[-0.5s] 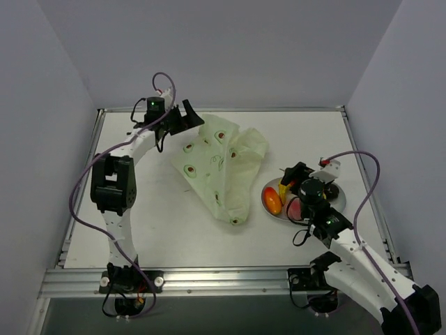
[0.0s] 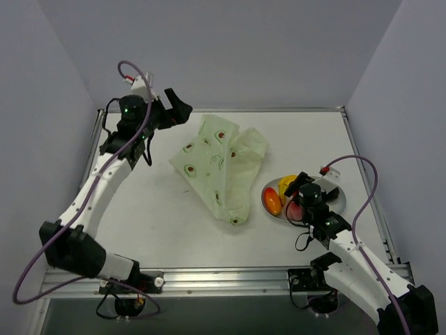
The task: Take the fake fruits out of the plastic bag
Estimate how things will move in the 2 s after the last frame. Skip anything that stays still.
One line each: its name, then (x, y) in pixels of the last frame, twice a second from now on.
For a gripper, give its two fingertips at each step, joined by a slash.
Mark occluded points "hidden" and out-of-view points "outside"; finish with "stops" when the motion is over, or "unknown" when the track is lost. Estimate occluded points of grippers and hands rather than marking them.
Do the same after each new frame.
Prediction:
robot's left gripper: (171, 111)/(190, 107) (177, 163)/(198, 166) (154, 182)/(176, 187) (127, 178)/(150, 181) (112, 185)/(136, 188)
robot's right gripper: (291, 184)/(305, 192) (289, 181)/(309, 192) (293, 161)/(314, 171) (330, 150)/(353, 156) (342, 152)/(369, 159)

